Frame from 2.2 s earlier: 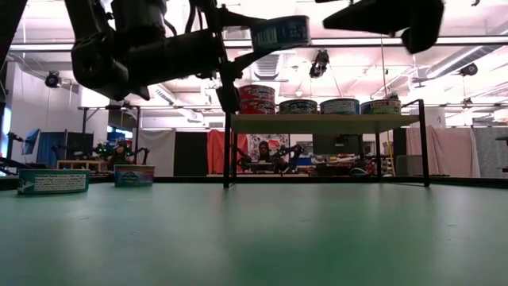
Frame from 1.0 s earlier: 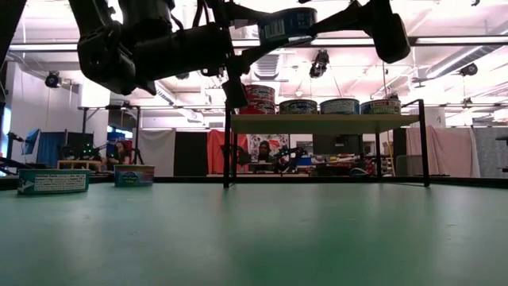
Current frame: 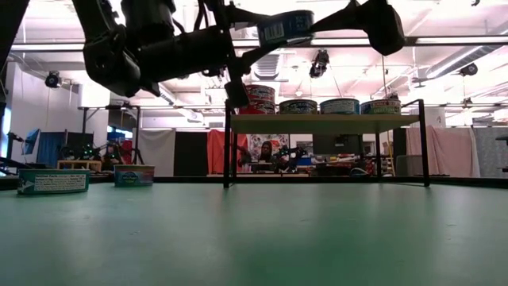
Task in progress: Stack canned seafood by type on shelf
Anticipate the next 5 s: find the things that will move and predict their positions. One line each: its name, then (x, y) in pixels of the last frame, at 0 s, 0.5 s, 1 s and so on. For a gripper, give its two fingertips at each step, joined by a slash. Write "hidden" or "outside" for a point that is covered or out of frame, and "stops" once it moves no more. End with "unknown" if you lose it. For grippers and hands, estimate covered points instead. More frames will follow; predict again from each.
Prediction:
blue tuna can: (286, 29) (284, 25) (291, 12) (292, 14) (295, 14) (307, 8) (319, 3) (315, 11) (317, 33) (314, 49) (318, 82)
robot's left gripper: (284, 37)/(280, 20) (282, 32)/(278, 16) (291, 22)/(286, 4) (291, 24)/(286, 4) (292, 26)/(286, 3) (292, 24)/outside (288, 7)/outside (257, 19)/outside (210, 22)/outside (210, 36)/(209, 18) (210, 38)/(210, 21)
robot's right gripper: (309, 29)/outside (311, 29)/outside (311, 30)/outside (311, 28)/(305, 7) (311, 27)/(306, 10) (318, 12)/outside outside (323, 11)/(325, 3) (324, 37)/(326, 29) (319, 50)/(321, 44) (324, 85)/(322, 76)

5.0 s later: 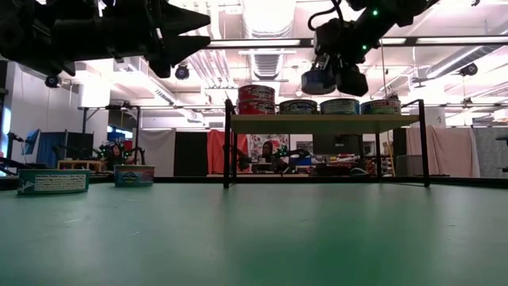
blue tuna can: (318, 82) (322, 73) (323, 77) (324, 82) (325, 86) (326, 88) (328, 91) (326, 91) (326, 91) (327, 92) (329, 94)
robot's left gripper: (210, 38)/(210, 21) (210, 41)/(210, 25) (210, 44)/(211, 30) (197, 65)/(203, 58) (194, 50)/(196, 42) (194, 55)/(197, 48) stops
robot's right gripper: (324, 85)/(322, 76) (328, 76)/(328, 69) (334, 64)/(333, 61) (336, 79)/(333, 74) (329, 82)/(327, 78) (334, 85)/(334, 81) (333, 90)/(332, 86) (329, 89)/(328, 85) (328, 90)/(328, 86) stops

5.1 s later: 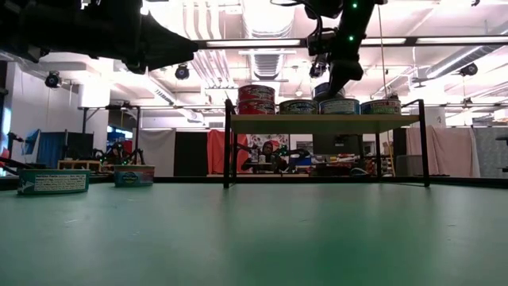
blue tuna can: (329, 95) (329, 95) (327, 96) (328, 99) (331, 105) stops
robot's left gripper: (194, 55)/(197, 48) (194, 55)/(197, 48) (194, 55)/(197, 48) (194, 55)/(197, 48) (194, 55)/(197, 48) (194, 55)/(197, 48) (194, 55)/(197, 47) (194, 54)/(197, 45) (201, 92)/(204, 75) (209, 129)/(217, 114) (207, 147)/(216, 141)
robot's right gripper: (332, 95)/(331, 90) (333, 98)/(332, 92) (331, 97)/(330, 92) (331, 98)/(329, 91) (331, 99)/(330, 91) (329, 92)/(329, 85) (323, 64)/(325, 64) (318, 46)/(315, 50) (329, 35)/(326, 36) (345, 78)/(343, 79) (425, 140)/(423, 141)

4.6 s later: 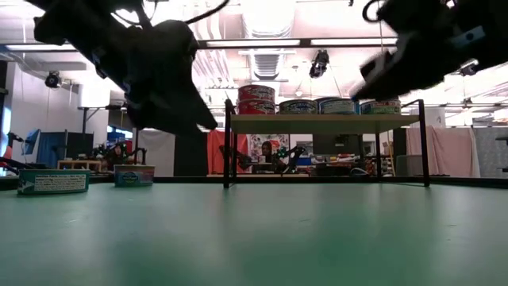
green Bumble Bee tuna can: hidden hidden hidden hidden hidden hidden (506, 184) (505, 184) (495, 185) (485, 187) (477, 188)
robot's left gripper: (204, 139)/(214, 128) (207, 147)/(216, 141) (215, 133)/(224, 129) (224, 120)/(231, 117) (224, 119)/(231, 117) (224, 119)/(232, 117) (226, 117)/(234, 114) (246, 108)/(254, 103) (246, 114)/(255, 110) (246, 114)/(255, 110) (263, 90)/(271, 79)
robot's right gripper: (352, 92)/(350, 93) (433, 121)/(430, 123) outside outside outside outside outside outside outside outside outside

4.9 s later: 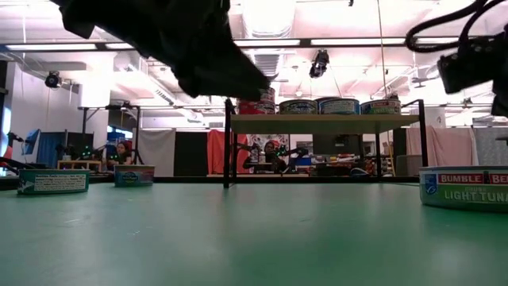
green Bumble Bee tuna can: (477, 188) (477, 188) (477, 188) (477, 188) (477, 188) (476, 187) (475, 186) (474, 186) (474, 185) (474, 181) (474, 178)
robot's left gripper: (260, 97)/(268, 87) (298, 83)/(310, 70) (372, 93)/(397, 89) (437, 125)/(442, 126) (443, 134)/(443, 134) (452, 155)/(452, 155) (446, 169)/(446, 169) (452, 176)/(452, 176) (451, 180)/(451, 180) (457, 187)/(457, 187) (459, 186)/(459, 186)
robot's right gripper: outside (482, 152)/(482, 152) (485, 132)/(485, 132) outside outside outside (500, 156)/(497, 191) (487, 139)/(485, 180) (488, 142)/(491, 184) (476, 109)/(472, 160) (477, 126)/(474, 160)

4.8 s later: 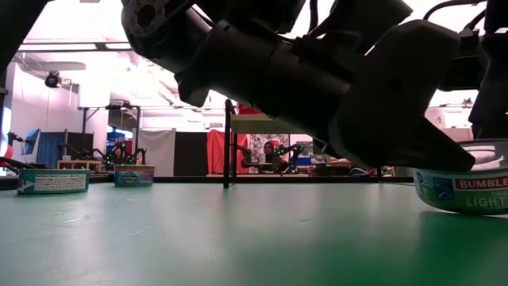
green Bumble Bee tuna can: (475, 177) (472, 179) (469, 180) (466, 182) (465, 182) (466, 182) (469, 180) (468, 172) (449, 142) (418, 95) (386, 36)
robot's left gripper: (458, 188)/(458, 188) (461, 179)/(461, 179) (457, 170)/(457, 170) (445, 184)/(445, 184) (443, 196)/(443, 196) (446, 207)/(446, 207) (452, 197)/(452, 197) (466, 174)/(471, 175) (423, 134)/(439, 141) (350, 45)/(359, 40) (298, 25)/(305, 3)
robot's right gripper: (484, 122)/(480, 165) (467, 138)/(466, 149) (473, 150)/(473, 150) (486, 131)/(486, 132) (499, 140)/(503, 165) (497, 152)/(505, 195) (477, 142)/(481, 196) (466, 151)/(467, 172) (463, 143)/(462, 160) (413, 87)/(410, 102) (391, 23)/(382, 39)

